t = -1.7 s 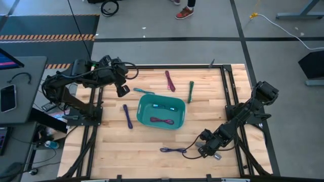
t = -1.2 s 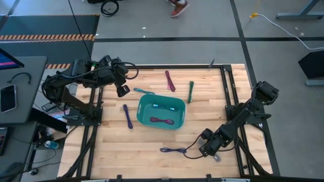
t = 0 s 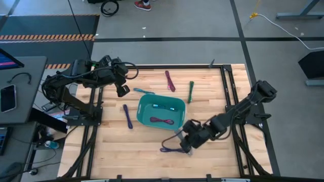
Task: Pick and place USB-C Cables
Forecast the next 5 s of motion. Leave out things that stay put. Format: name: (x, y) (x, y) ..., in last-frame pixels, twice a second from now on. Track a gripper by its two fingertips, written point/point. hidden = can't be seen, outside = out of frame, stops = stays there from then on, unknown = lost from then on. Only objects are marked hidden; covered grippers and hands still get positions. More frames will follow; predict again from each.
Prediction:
gray coiled cable: (184, 143) (174, 116) (172, 101) (167, 107) (164, 111) (163, 114) (164, 117) (164, 115) stops
robot's right gripper: (181, 141)/(182, 140) (167, 115)/(168, 115) (169, 101)/(169, 101) (167, 109)/(167, 108) (161, 115)/(161, 115) (162, 118)/(162, 117) (164, 121)/(164, 121) (164, 116)/(164, 116) stops

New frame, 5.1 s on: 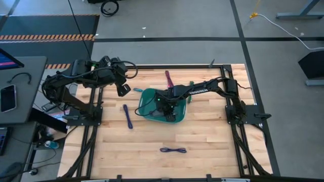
purple coiled cable: (128, 116) (128, 116) (128, 116) (128, 116) (128, 116) (128, 116) (128, 116) (128, 116) (128, 116) (129, 116) (130, 106)
robot's left gripper: (124, 72)/(127, 76) (124, 72)/(127, 76) (124, 72)/(127, 76) (123, 76)/(126, 79) (108, 99)/(112, 99) (117, 116)/(121, 115) (124, 117)/(128, 117) (125, 118)/(131, 119) (127, 118)/(133, 119) (128, 119)/(128, 119) (125, 110)/(126, 110)
robot's right gripper: (165, 116)/(164, 114) (159, 111)/(159, 108) (156, 88)/(155, 84) (178, 58)/(179, 54) (192, 42)/(193, 39) (189, 41)/(191, 38) (188, 42)/(189, 39) stops

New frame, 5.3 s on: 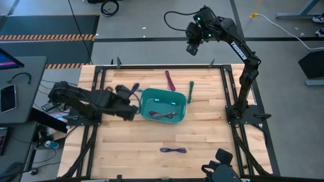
purple coiled cable: (131, 94) (151, 86) (157, 94) (163, 102) (166, 106) stops
robot's left gripper: (127, 98)/(128, 99) (146, 88)/(146, 89) (160, 94)/(160, 94) (162, 105)/(162, 106) (163, 105)/(163, 105) (163, 105)/(163, 106) (164, 103)/(163, 108) (169, 97)/(170, 101) (144, 68)/(147, 72) (123, 70)/(127, 75) (124, 75)/(127, 79)
robot's right gripper: (187, 43)/(189, 40) (198, 39)/(200, 36) (205, 38)/(208, 36) (205, 38)/(208, 36) (205, 39)/(207, 36) (204, 39)/(206, 37) (204, 39)/(206, 37) (204, 39)/(206, 37) (199, 40)/(200, 39) (173, 57)/(173, 57) (166, 77)/(166, 77)

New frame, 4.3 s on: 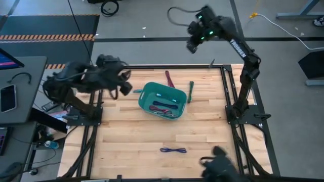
gray coiled cable: (163, 113) (163, 113) (163, 113) (163, 113) (163, 113) (163, 113) (162, 120) (161, 126) (163, 133) stops
purple coiled cable: (166, 105) (166, 105) (166, 105) (166, 105) (166, 105) (166, 105) (164, 111) (162, 118) (163, 124) stops
teal plastic bin: (163, 101) (163, 101) (163, 101) (163, 101) (163, 101) (163, 101) (161, 107) (159, 113) (159, 120) stops
maroon coiled cable: (160, 110) (160, 110) (160, 110) (160, 110) (160, 110) (160, 110) (159, 116) (158, 122) (158, 128) stops
teal coiled cable: (168, 98) (168, 98) (168, 98) (168, 98) (168, 98) (168, 98) (166, 104) (165, 110) (164, 115) stops
robot's left gripper: (127, 67)/(131, 71) (124, 75)/(127, 79) stops
robot's right gripper: (186, 44)/(186, 44) (168, 75)/(168, 75) (162, 80)/(162, 80) (160, 84)/(160, 84) (161, 75)/(161, 75) (163, 84)/(163, 84) (159, 93)/(159, 93) (158, 97)/(158, 97) (157, 104)/(157, 104) (174, 83)/(174, 83) (184, 88)/(188, 86)

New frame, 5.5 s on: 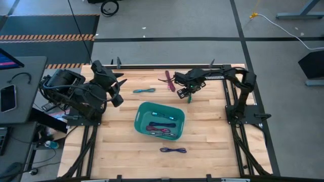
gray coiled cable: (163, 134) (163, 134) (163, 134) (163, 134) (163, 134) (163, 134) (163, 133) (166, 130) stops
green coiled cable: (191, 92) (190, 93) (186, 92) (180, 93) (172, 104) (166, 114) (164, 117) (162, 116) (161, 117) (163, 119) (164, 122)
teal plastic bin: (159, 121) (159, 121) (159, 121) (159, 121) (159, 121) (159, 121) (160, 122) (165, 126) stops
robot's right gripper: (187, 94)/(193, 91) (188, 98)/(192, 95) (189, 94)/(190, 93) (177, 92)/(178, 92) (169, 103)/(169, 103) (164, 116)/(164, 115) (170, 122)/(170, 122) (167, 120)/(167, 119) (167, 119)/(166, 118) (171, 119)/(171, 118) (171, 120)/(171, 120)

